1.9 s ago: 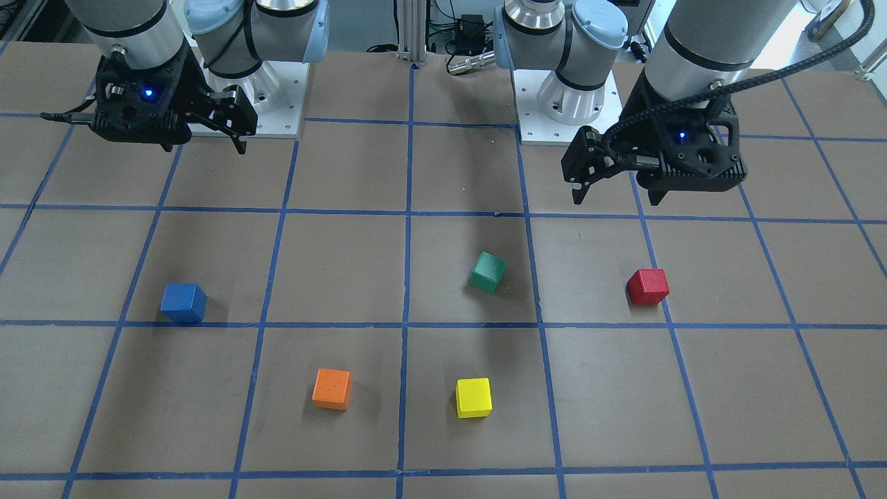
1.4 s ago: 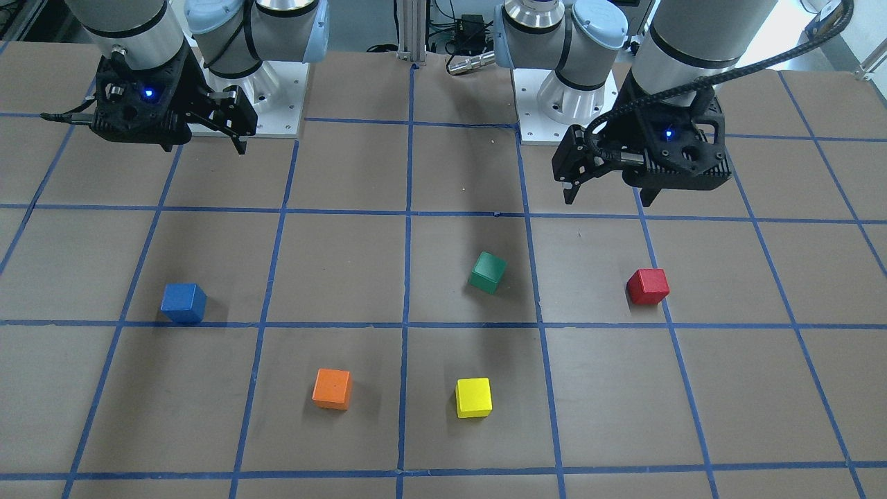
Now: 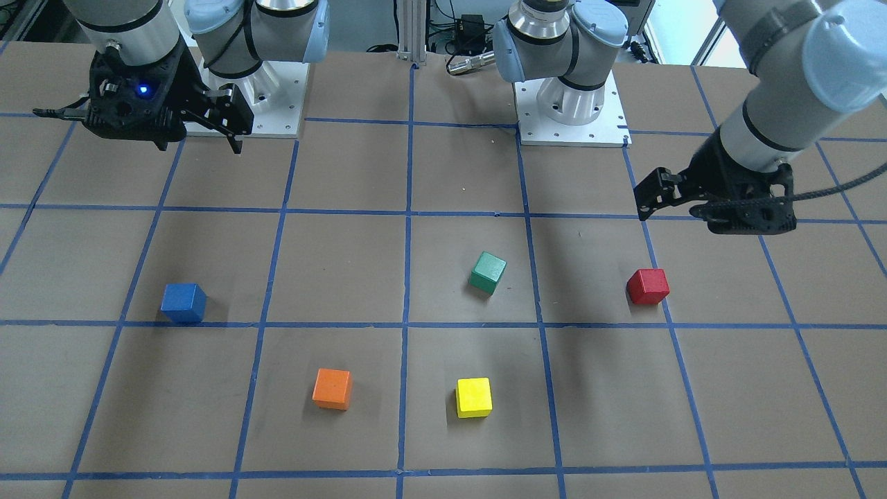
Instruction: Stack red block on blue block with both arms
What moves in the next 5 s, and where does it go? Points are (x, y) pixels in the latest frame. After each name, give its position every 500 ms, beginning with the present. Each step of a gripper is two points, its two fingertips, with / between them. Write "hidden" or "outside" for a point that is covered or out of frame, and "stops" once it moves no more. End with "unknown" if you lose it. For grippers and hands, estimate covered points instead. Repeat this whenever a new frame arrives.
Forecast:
red block: (647, 287) (647, 287) (647, 287) (632, 292) (604, 300) (575, 309) (528, 315) (463, 317) (399, 321) (404, 335) (406, 340)
robot's left gripper: (698, 215)/(639, 215) (705, 262)/(655, 260) (677, 277)/(630, 273) (665, 286)/(627, 281) (665, 290)/(638, 287) (639, 311)/(608, 308) (508, 303)/(475, 299) (437, 310)/(406, 308) (415, 319)/(386, 317) (420, 334)/(391, 332) (436, 325)/(384, 322)
robot's right gripper: (237, 150)/(169, 147) (237, 150)/(169, 147) (238, 150)/(170, 147) (239, 147)/(171, 144) (239, 147)/(171, 144) (238, 145)/(171, 143) (239, 143)/(171, 140) (242, 144)/(174, 142) (225, 152)/(158, 147) (220, 155)/(154, 150) (234, 188)/(172, 183)

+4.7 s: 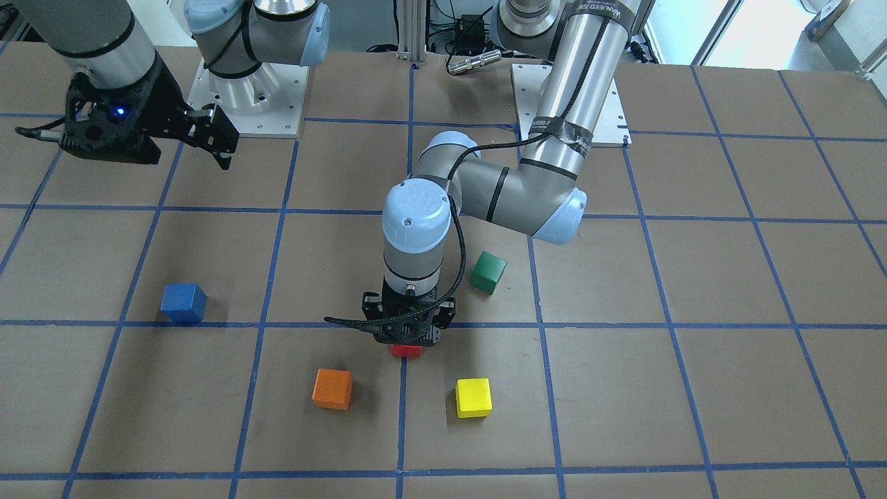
red block: (406, 340) (406, 340) (406, 340) (406, 340) (406, 340) (406, 340) (406, 340) (406, 340) (406, 340) (355, 334) (286, 326)
robot's left gripper: (424, 335)/(391, 333) (441, 315)/(385, 311) (514, 272)/(452, 265) (605, 202)/(540, 193) (634, 193)/(567, 186) (643, 195)/(574, 188) stops
robot's right gripper: (225, 164)/(161, 159) (237, 196)/(175, 191) (277, 234)/(215, 233) (336, 265)/(277, 271) (380, 290)/(324, 299) (413, 313)/(358, 318) (432, 330)/(379, 333) (431, 334)/(381, 337) (422, 337)/(391, 338) (413, 332)/(381, 332) (335, 321)/(300, 315)

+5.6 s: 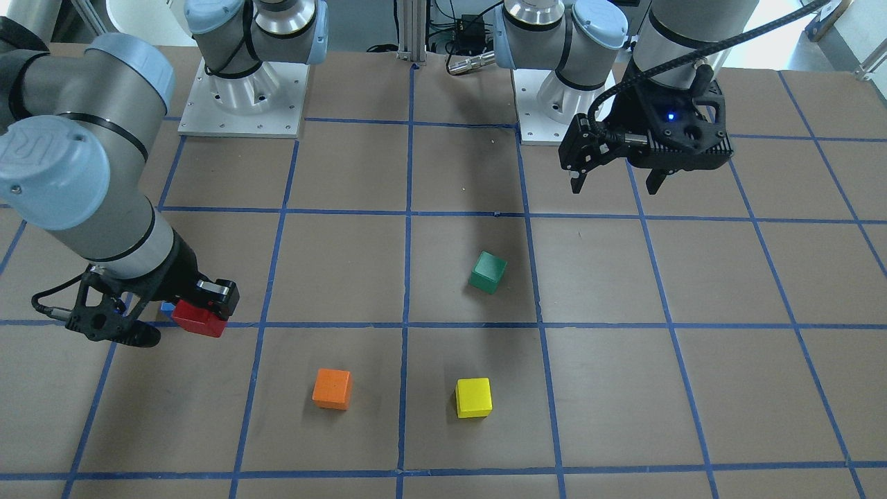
red block: (200, 316) (188, 307) (177, 299) (165, 290) stops
robot's right gripper: (227, 314)/(192, 305) (187, 288)/(152, 285) (180, 272)/(146, 275) (184, 283)/(151, 288) (187, 287)/(154, 291) (187, 292)/(155, 294) (185, 290)/(152, 292) (187, 290)/(155, 292) (188, 290)/(155, 292) (195, 287)/(140, 290) (174, 264)/(114, 264)

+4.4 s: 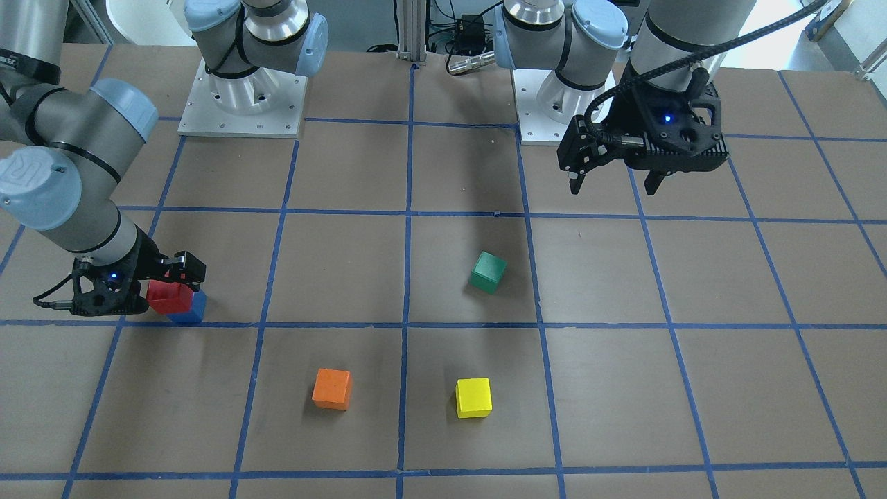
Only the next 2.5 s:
robot's right gripper: (195, 287)/(143, 290) (180, 273)/(121, 275) (173, 226)/(109, 221) (224, 197)/(157, 192) (221, 182)/(152, 175) (222, 176)/(153, 170)

